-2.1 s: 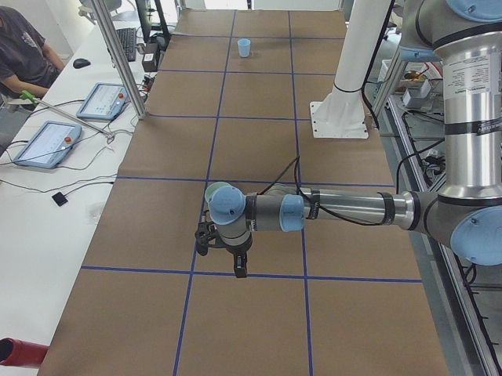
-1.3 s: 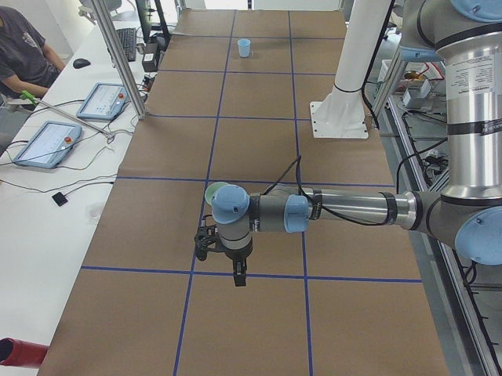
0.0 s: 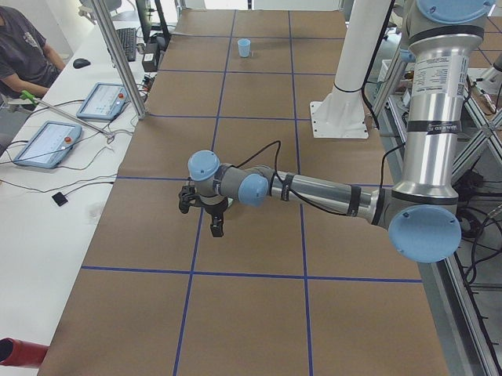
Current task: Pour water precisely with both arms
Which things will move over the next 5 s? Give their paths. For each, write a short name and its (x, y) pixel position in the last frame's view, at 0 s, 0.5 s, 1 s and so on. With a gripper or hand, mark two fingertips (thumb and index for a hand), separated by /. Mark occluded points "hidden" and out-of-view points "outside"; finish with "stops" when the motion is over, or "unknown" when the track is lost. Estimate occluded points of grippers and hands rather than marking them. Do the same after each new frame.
light green bowl: (219, 195) (219, 195) (219, 195) (219, 193) (220, 185) (222, 146) (236, 122) (240, 114) stops
human hand on the left: outside outside (71, 53)/(78, 56) (75, 57)/(83, 59) (79, 60)/(89, 63) (79, 60)/(89, 63) (79, 60)/(89, 63) (79, 60)/(89, 63) (79, 60)/(89, 63) (79, 60)/(89, 63) (75, 58)/(83, 60)
robot's left gripper: (221, 235)/(224, 212) (221, 219)/(223, 199) (221, 217)/(223, 197) (222, 215)/(223, 201) (220, 194)/(220, 194) (228, 153)/(228, 153) (244, 126)/(244, 126) (245, 118)/(245, 118) stops

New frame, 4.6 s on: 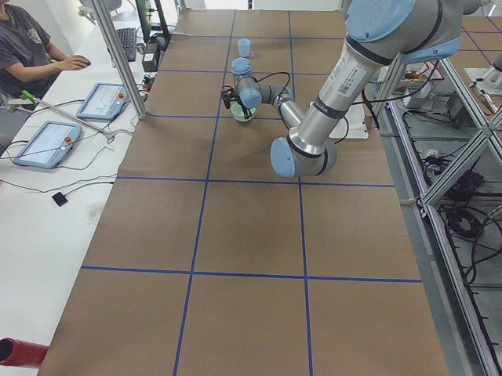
human hand on the left: (79, 60)/(89, 63) (74, 57)/(82, 60) (69, 54)/(75, 56) (66, 53)/(71, 55) stops
robot's left gripper: (247, 119)/(247, 118) (247, 120)/(247, 120) (248, 122)/(246, 116) (247, 116)/(243, 103) (249, 127)/(245, 111) (249, 152)/(252, 135) (250, 157)/(253, 141) (248, 158)/(250, 141) stops
robot's right gripper: (252, 8)/(251, 2) (252, 8)/(251, 2) (252, 8)/(251, 2) (251, 9)/(250, 4) (253, 19)/(247, 15) (258, 27)/(249, 22) (257, 34)/(249, 28) (255, 38)/(248, 32) (252, 42)/(245, 37) (252, 45)/(244, 40) (250, 46)/(243, 41)

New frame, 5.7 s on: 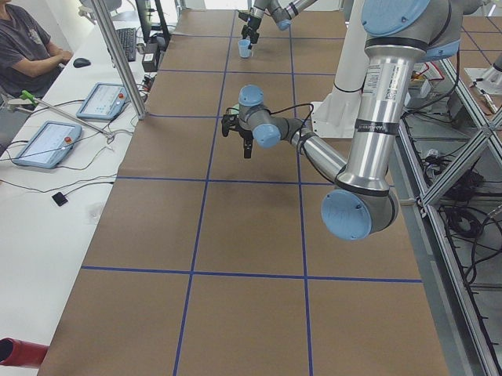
light blue cup: (244, 48) (244, 48) (242, 48) (238, 49) (234, 51) (234, 63) (235, 77) (236, 83) (238, 83) stops
robot's right gripper: (250, 49)/(243, 43) (249, 49)/(243, 44) (249, 50)/(243, 45) (247, 50)/(241, 45) (239, 51)/(234, 47) (233, 63)/(228, 59) (240, 83)/(234, 78) (240, 87)/(235, 80) (244, 88)/(237, 79) stops

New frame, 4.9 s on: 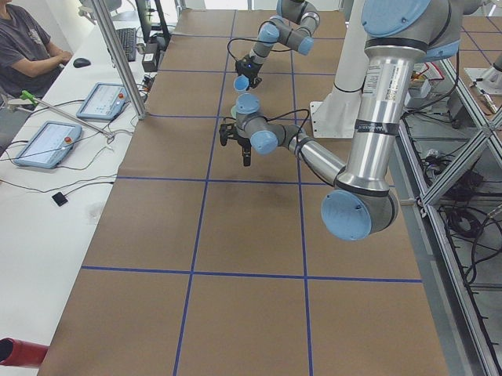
light blue cup: (242, 84) (240, 88) (238, 90) (238, 88) (238, 87) (238, 86) (237, 84) (237, 82) (237, 81) (237, 79) (237, 70)
robot's left gripper: (246, 165)/(246, 148) (246, 168)/(246, 151) (245, 170)/(245, 153) (245, 171)/(244, 154) (245, 172)/(244, 155) (244, 173)/(244, 156) (244, 174)/(244, 157) (244, 175)/(244, 158) (242, 173)/(241, 156) (241, 170)/(240, 153) (240, 169)/(240, 152)
robot's right gripper: (247, 89)/(238, 81) (246, 91)/(236, 84) (245, 94)/(233, 88) (246, 91)/(234, 87) (245, 88)/(233, 85) (243, 84)/(230, 83) (243, 80)/(230, 79) (244, 78)/(231, 77) (246, 85)/(234, 81) (245, 88)/(235, 79) (244, 72)/(237, 63)

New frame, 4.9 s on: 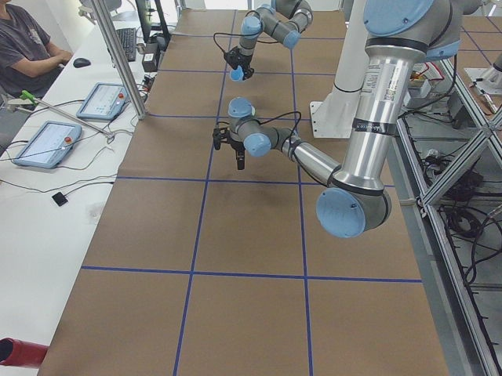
light blue cup: (237, 74) (238, 61) (239, 49) (240, 40) (243, 39) (245, 40) (247, 42) (249, 44) stops
robot's right gripper: (244, 78)/(237, 69) (243, 58)/(237, 49) (242, 48)/(238, 40) (244, 44)/(241, 38) (246, 43)/(245, 38) (248, 42)/(247, 36) (250, 45)/(249, 39) (252, 46)/(252, 41) stops

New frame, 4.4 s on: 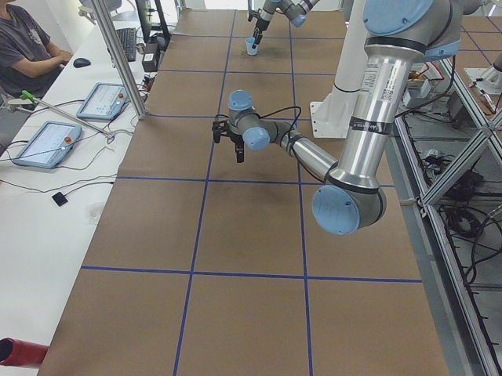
light green bowl: (243, 114) hidden hidden hidden hidden hidden (242, 116) (242, 133) (242, 150) (242, 174) (244, 200)
robot's left gripper: (240, 162)/(239, 145) (240, 162)/(239, 145) (240, 162)/(239, 145) (238, 150)/(236, 133) (238, 132)/(236, 117) (245, 129)/(244, 116) (248, 128)/(247, 118) (246, 119)/(246, 119) (240, 140)/(240, 140) (241, 189)/(241, 189) (240, 217)/(240, 217)
robot's right gripper: (254, 48)/(253, 40) (255, 46)/(254, 39) (258, 42)/(257, 35) (257, 37)/(256, 29) (251, 28)/(250, 21) (251, 25)/(249, 17) stops

